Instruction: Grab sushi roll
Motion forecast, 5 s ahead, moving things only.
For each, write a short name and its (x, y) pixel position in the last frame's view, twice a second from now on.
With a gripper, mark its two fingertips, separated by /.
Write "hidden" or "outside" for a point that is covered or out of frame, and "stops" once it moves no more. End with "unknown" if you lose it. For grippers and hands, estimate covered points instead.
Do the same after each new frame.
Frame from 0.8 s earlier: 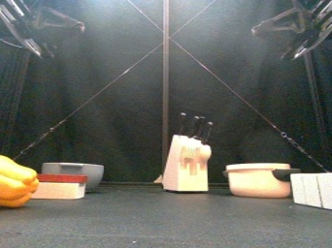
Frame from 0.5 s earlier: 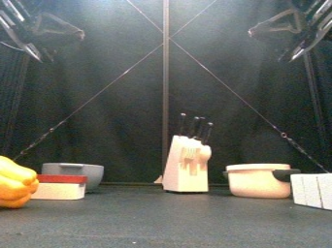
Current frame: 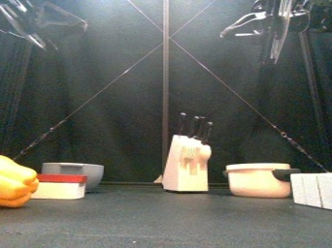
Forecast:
white toy sushi roll: (328, 191) (328, 191) (328, 191) (328, 191) (328, 191) (328, 191) (328, 191) (328, 191) (329, 192) (319, 174) (305, 152)
left gripper: (86, 27)/(85, 24) (83, 35)/(81, 32) (79, 40)/(77, 37) (73, 36)/(72, 33) (73, 38)/(71, 35) (72, 41)/(70, 38) (71, 43)/(70, 39) (71, 44)/(69, 41) (71, 45)/(69, 41) (74, 48)/(72, 44) (75, 48)/(73, 45)
right gripper: (220, 36)/(223, 34) (250, 66)/(253, 64) (280, 95)/(284, 93) (306, 123)/(312, 122) (314, 159)/(328, 157) (308, 169)/(330, 167) (320, 187)/(330, 182) (329, 201)/(330, 195) (330, 202)/(330, 197) (316, 181)/(330, 177) (297, 157)/(318, 155)

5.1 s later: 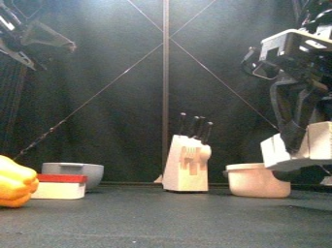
white toy sushi roll: (302, 148) (295, 141) (258, 139) (226, 158) (199, 172) (189, 177) (189, 179) (186, 186) (190, 188) stops
right gripper: (293, 152)/(314, 151) (283, 148)/(306, 147) (241, 143)/(270, 144) (207, 163)/(237, 164) (180, 177)/(211, 178) (170, 181)/(201, 182) (170, 183)/(201, 185) (164, 183)/(205, 184) (170, 185)/(209, 184) (173, 186)/(211, 185) (172, 189)/(211, 187)

